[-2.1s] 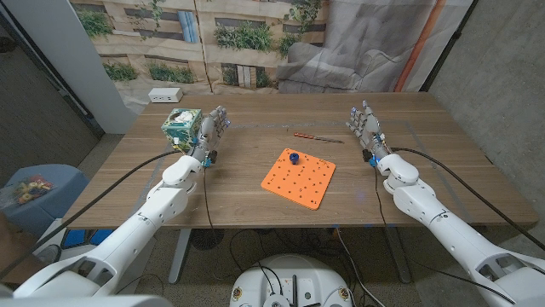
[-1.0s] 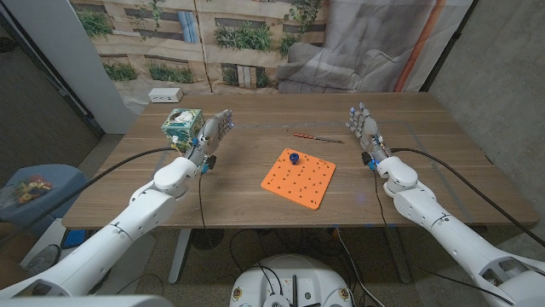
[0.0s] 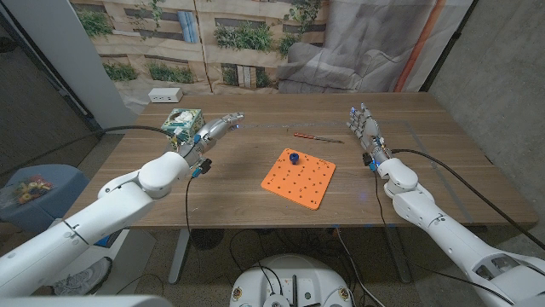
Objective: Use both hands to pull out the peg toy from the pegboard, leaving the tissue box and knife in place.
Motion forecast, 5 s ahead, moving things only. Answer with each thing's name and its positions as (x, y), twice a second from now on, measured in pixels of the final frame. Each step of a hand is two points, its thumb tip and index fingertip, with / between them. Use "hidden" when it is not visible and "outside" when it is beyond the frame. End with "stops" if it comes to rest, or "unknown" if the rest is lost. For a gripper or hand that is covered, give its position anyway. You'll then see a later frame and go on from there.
left robot hand: (244, 116)/(241, 113) (255, 129)/(252, 121) (265, 143)/(263, 130) (275, 156)/(274, 141) (282, 168)/(283, 153) (290, 181)/(292, 165) (293, 186)/(293, 170) (296, 191)/(294, 174) stops
right robot hand: (363, 104)/(352, 109) (364, 103)/(353, 108) (364, 103)/(354, 109) (363, 104)/(354, 110) (365, 105)/(355, 110) (366, 105)/(356, 110) (368, 105)/(358, 110) (371, 106)/(360, 110) stops

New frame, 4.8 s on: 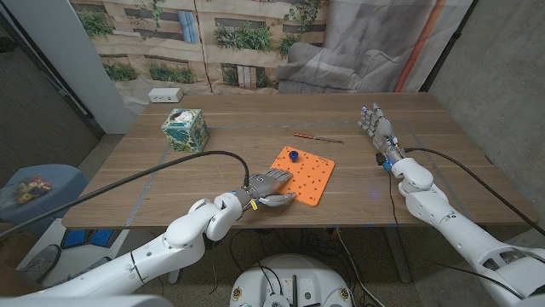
right robot hand: (375, 103)/(364, 107) (366, 102)/(359, 106) (355, 104)/(351, 103) (340, 108)/(340, 102) (328, 116)/(329, 104) (316, 124)/(317, 106) (310, 131)/(308, 108) (305, 137)/(301, 112) (301, 143)/(292, 118) (298, 148)/(288, 126) (296, 154)/(287, 131)

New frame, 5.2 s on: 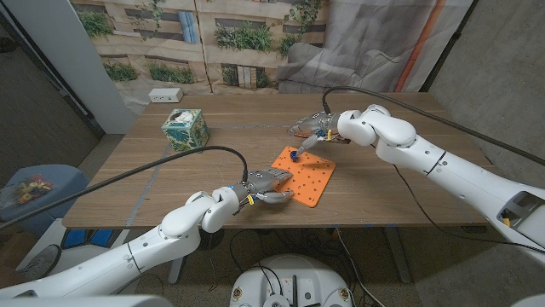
right robot hand: (295, 156)/(288, 133) (297, 159)/(289, 138) (298, 161)/(291, 142) (299, 162)/(292, 146) (299, 161)/(294, 148) stops

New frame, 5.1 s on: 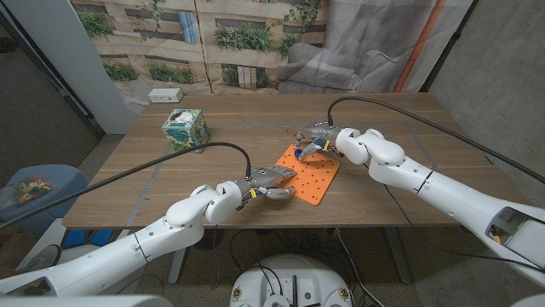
blue peg toy: (298, 153) (298, 153) (298, 152) (299, 151) (299, 149) (299, 147) (301, 141) (305, 136) (311, 132) (318, 129) (326, 127)
left robot hand: (295, 189)/(296, 174) (294, 190)/(296, 174) (294, 190)/(295, 174) (294, 190)/(295, 174) (294, 190)/(295, 174) (294, 189)/(295, 174) (293, 189)/(295, 173) (291, 190)/(293, 174) (290, 190)/(292, 174) (288, 187)/(290, 172) (287, 180)/(288, 165)
right robot hand: (300, 159)/(298, 148) (300, 158)/(298, 148) (299, 157)/(299, 147) (299, 156)/(300, 146) (300, 153)/(300, 144) (301, 149)/(300, 141) (303, 144)/(302, 135) (307, 138)/(306, 131) (313, 135)/(313, 127) (321, 131)/(320, 124) (329, 128)/(329, 121)

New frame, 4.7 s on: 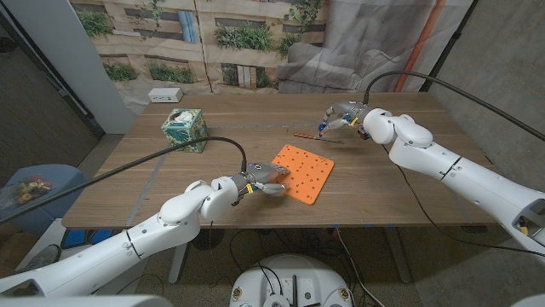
blue peg toy: (322, 128) (330, 125) (339, 125) (346, 124) (349, 124) (352, 125) (354, 127) (355, 130) (356, 132) stops
left robot hand: (286, 186)/(289, 171) (287, 176)/(288, 160) (285, 163)/(284, 148) (279, 153)/(278, 138) (274, 145)/(269, 132) (268, 138)/(261, 125) (263, 131)/(253, 120) (258, 127)/(248, 118) (254, 124)/(244, 117) (251, 123)/(242, 116) (250, 123)/(240, 117)
right robot hand: (324, 130)/(324, 123) (333, 127)/(333, 120) (341, 126)/(341, 119) (347, 125)/(348, 119) (350, 127)/(351, 120) (353, 128)/(354, 120) (355, 130)/(356, 122) (355, 133)/(357, 125) (355, 136)/(358, 127) stops

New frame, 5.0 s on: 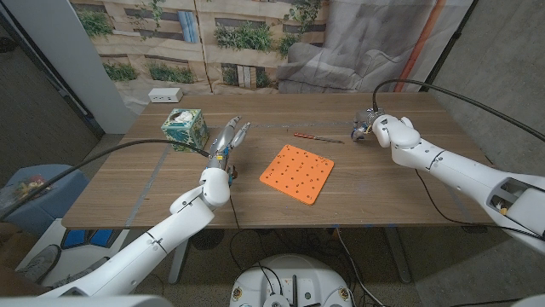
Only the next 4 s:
blue peg toy: (355, 135) (354, 135) (355, 136) (361, 141) (367, 142) (371, 142) (371, 142) (369, 142) (363, 142)
left robot hand: (250, 123)/(240, 117) (250, 123)/(240, 117) (250, 123)/(240, 117) (248, 122)/(239, 117) (245, 121)/(237, 116) (241, 117)/(235, 113) (236, 113)/(230, 109) (232, 111)/(227, 107) (229, 107)/(226, 104)
right robot hand: (354, 139)/(355, 129) (353, 140)/(353, 129) (351, 142)/(350, 127) (348, 141)/(350, 124) (349, 134)/(351, 119) (349, 126)/(351, 113) (347, 120)/(353, 107) (347, 111)/(356, 104) (356, 102)/(355, 101)

